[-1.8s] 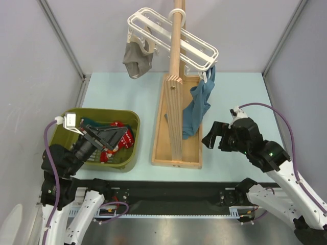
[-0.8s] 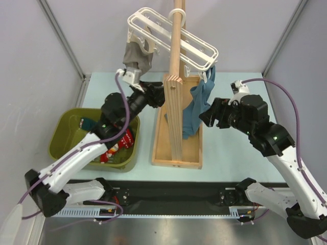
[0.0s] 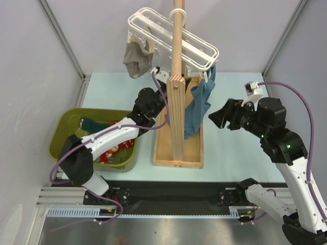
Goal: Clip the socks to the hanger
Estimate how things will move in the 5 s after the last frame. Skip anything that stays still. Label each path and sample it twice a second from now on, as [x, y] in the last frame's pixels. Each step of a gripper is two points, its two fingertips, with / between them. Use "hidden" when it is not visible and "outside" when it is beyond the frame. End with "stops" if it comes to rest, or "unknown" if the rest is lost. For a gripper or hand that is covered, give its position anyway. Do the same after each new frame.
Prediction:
robot's left gripper: [184, 75]/[190, 78] [187, 73]/[191, 75] [188, 74]/[189, 75] [186, 78]/[187, 78] [186, 76]/[187, 77] [186, 76]/[187, 77] [186, 77]/[187, 77] [185, 76]/[186, 76] [178, 77]/[189, 82] [140, 83]/[152, 85] [153, 85]/[162, 87]
robot's right gripper: [210, 115]/[222, 115] [206, 113]/[216, 112] [200, 94]/[207, 94] [189, 73]/[196, 75] [185, 70]/[193, 72] [183, 68]/[192, 69] [183, 65]/[190, 66] [182, 64]/[187, 66] [184, 63]/[188, 64] [188, 63]/[191, 64] [191, 61]/[194, 63]

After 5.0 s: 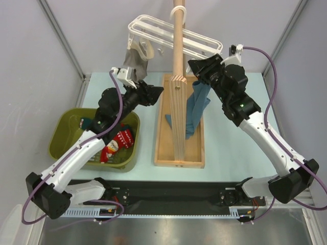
white clip hanger: [175, 39] [176, 39] [176, 38] [176, 38] [176, 38] [176, 38] [175, 38] [173, 38] [169, 40] stops
dark green sock: [95, 126] [95, 126] [95, 126] [95, 126] [95, 125] [95, 125] [96, 119] [111, 109] [148, 108] [166, 110] [171, 109]
robot's left gripper: [153, 85]/[162, 87] [109, 94]/[121, 89] [87, 129]/[96, 120] [87, 133]/[92, 123] [86, 130]/[91, 120] [87, 123]/[87, 123] [82, 110]/[82, 110] [100, 92]/[100, 92] [153, 91]/[153, 91] [174, 93]/[174, 93] [183, 92]/[183, 92]
robot's right gripper: [191, 61]/[194, 63] [193, 64]/[196, 66] [193, 65]/[195, 67] [194, 65]/[196, 67] [196, 64]/[198, 66] [195, 65]/[196, 66] [193, 65]/[194, 67] [192, 66]/[194, 67] [188, 66]/[190, 67] stops

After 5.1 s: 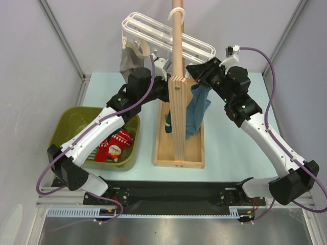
dark green sock: [172, 108] [170, 105] [171, 105] [172, 105] [173, 105] [173, 105] [174, 105] [175, 104] stops
robot's right gripper: [188, 67]/[190, 68] [186, 67]/[189, 69] [185, 68]/[188, 69] [184, 68]/[187, 69] stops

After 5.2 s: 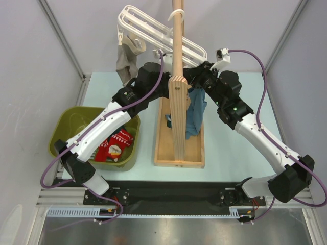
white clip hanger: [163, 38] [163, 38] [164, 39] [168, 38] [169, 37] [169, 36] [170, 36] [177, 38] [180, 39] stops
dark green sock: [175, 104] [175, 104] [172, 104] [175, 100] [175, 98] [174, 94] [176, 94] [180, 95] [194, 95] [197, 94] [197, 95]
robot's left gripper: [183, 88]/[183, 88] [183, 87]/[183, 87] [178, 94]/[178, 94] [186, 90]/[186, 90] [185, 87]/[185, 87] [184, 80]/[184, 80] [184, 80]/[184, 80] [182, 78]/[186, 84] [165, 85]/[177, 99] [158, 84]/[165, 90] [176, 74]/[184, 80]
robot's right gripper: [182, 70]/[185, 71] [183, 70]/[186, 71] [185, 70]/[188, 71] [188, 70]/[191, 71] [187, 70]/[190, 71] [187, 70]/[190, 71] [186, 70]/[190, 72] [180, 73]/[194, 79] [193, 73]/[207, 78] [202, 80]/[206, 81] [202, 76]/[206, 78]

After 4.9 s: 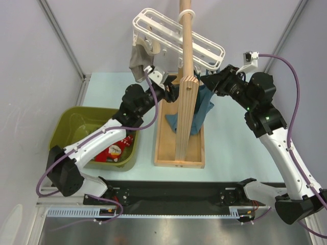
white clip hanger: [179, 40] [181, 40] [181, 40] [181, 40] [179, 40] [176, 40] [173, 41] [173, 42] [173, 42] [171, 42] [170, 41]
robot's left gripper: [176, 76]/[184, 82] [175, 64]/[184, 68] [177, 60]/[182, 63] [179, 61]/[181, 63] [174, 64]/[176, 65] [175, 67]/[177, 68] [171, 67]/[173, 68] [165, 68]/[167, 69] [168, 69]/[170, 71] stops
robot's right gripper: [202, 77]/[206, 78] [205, 75]/[210, 76] [204, 76]/[208, 76] [199, 78]/[201, 78] [185, 77]/[187, 78] [180, 68]/[183, 70] [178, 68]/[183, 69] [170, 63]/[177, 64] [166, 67]/[174, 68] [168, 64]/[177, 66] [168, 62]/[174, 63]

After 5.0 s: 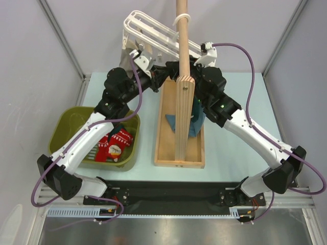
white clip hanger: [170, 41] [172, 41] [173, 40] [173, 40] [174, 39] [174, 40] stops
red Christmas sock: [105, 140] [105, 140] [105, 140] [105, 140] [105, 140] [104, 127] [108, 114] [119, 118] [131, 122] [134, 124] [134, 124]
robot's left gripper: [170, 69]/[171, 70] [161, 69]/[168, 74] [113, 78]/[121, 78] [103, 121]/[110, 115] [103, 132]/[114, 124] [105, 127]/[105, 127] [100, 101]/[100, 101] [117, 108]/[117, 108] [114, 120]/[124, 117] [113, 130]/[120, 124] [119, 130]/[124, 124]
robot's right gripper: [168, 62]/[174, 63] [170, 62]/[175, 63] [175, 63]/[179, 64] [175, 63]/[179, 65] [176, 63]/[180, 64] stops

